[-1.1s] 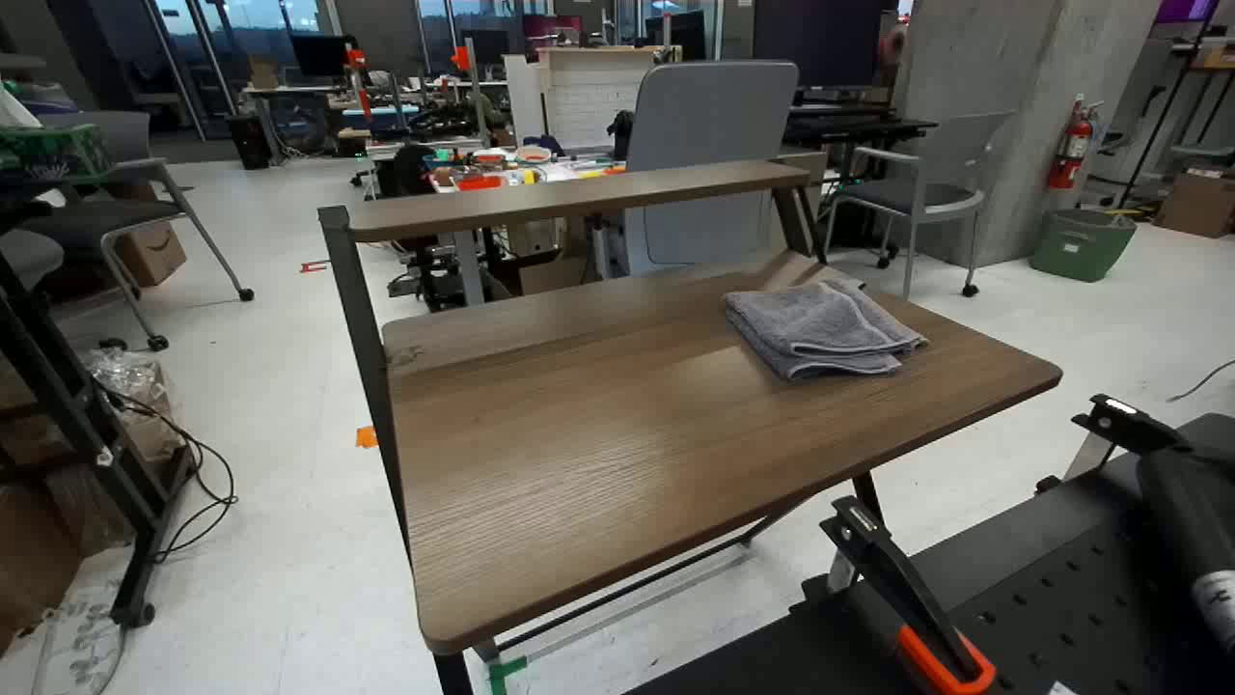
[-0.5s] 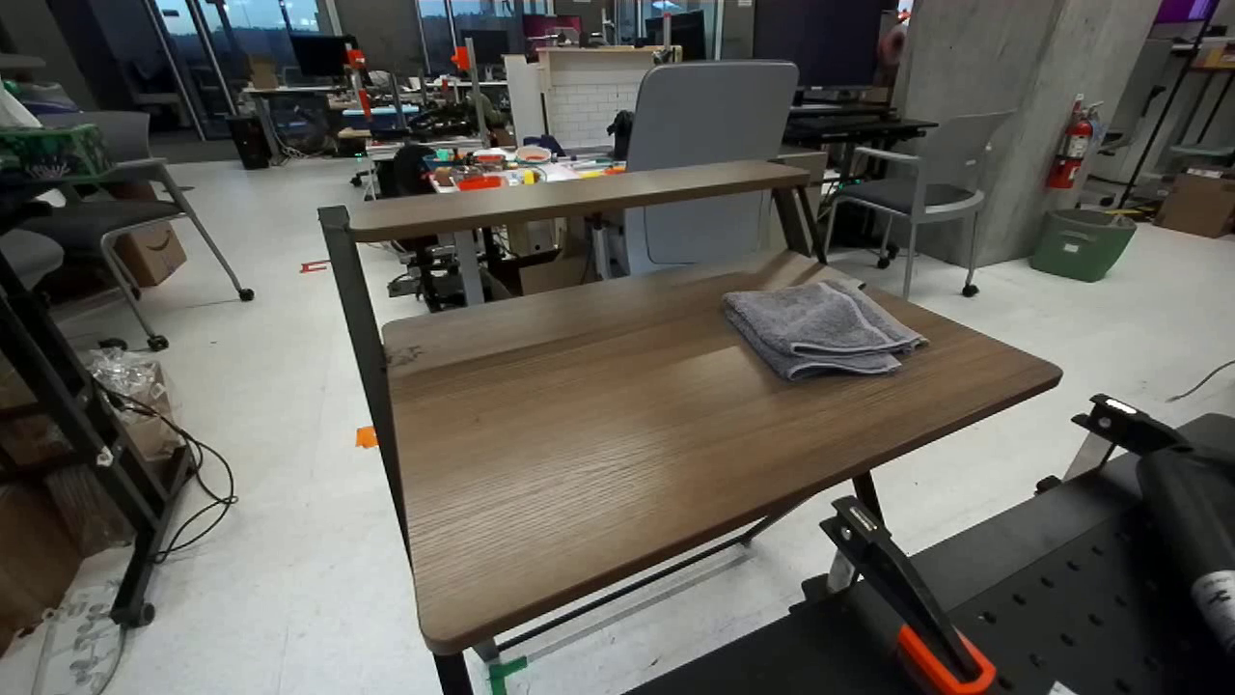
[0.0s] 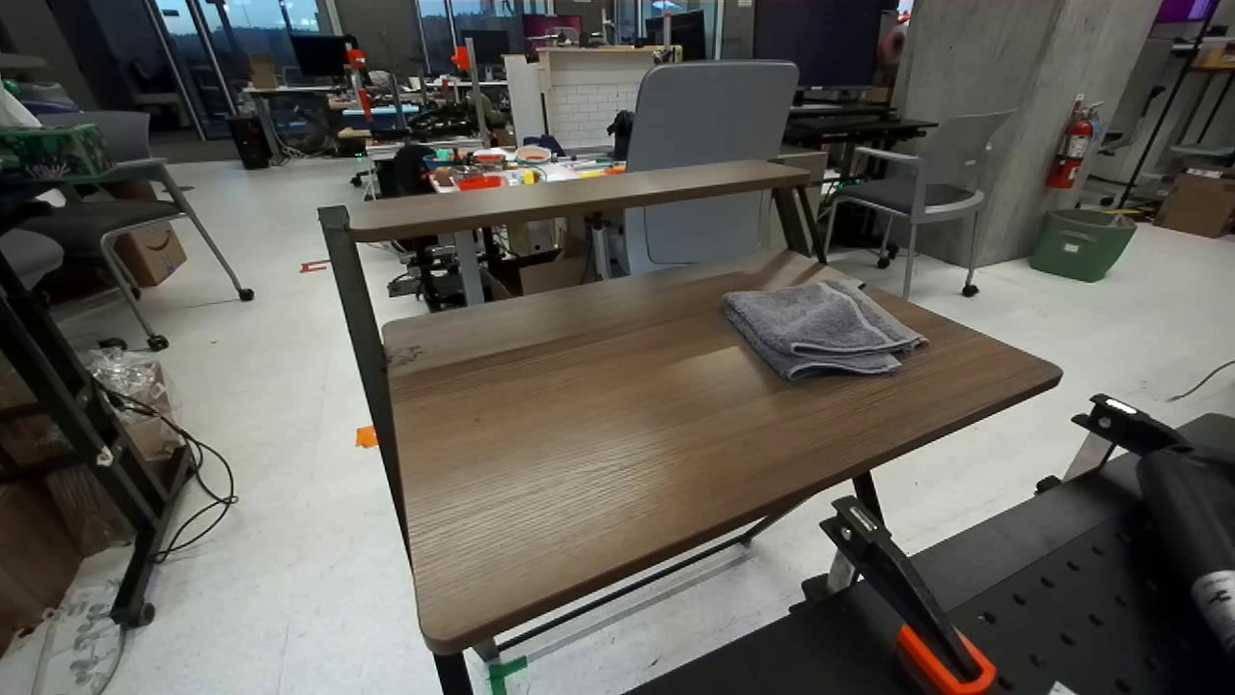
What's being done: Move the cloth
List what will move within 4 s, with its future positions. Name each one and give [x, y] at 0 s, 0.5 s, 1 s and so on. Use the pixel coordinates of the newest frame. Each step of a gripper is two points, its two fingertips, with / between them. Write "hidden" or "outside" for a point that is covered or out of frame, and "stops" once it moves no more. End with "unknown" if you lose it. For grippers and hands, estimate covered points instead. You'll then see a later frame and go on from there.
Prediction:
folded gray cloth: [820, 328] [820, 328] [820, 328] [820, 328] [818, 329] [802, 337] [732, 374] [634, 429] [614, 427]
gripper: outside [1033, 97]/[935, 98] [924, 192]/[854, 197] [894, 262]/[833, 271] [875, 305]/[815, 317] [852, 328]/[795, 347] [782, 360]/[725, 392] [692, 410]/[623, 455] [682, 328]/[604, 364]

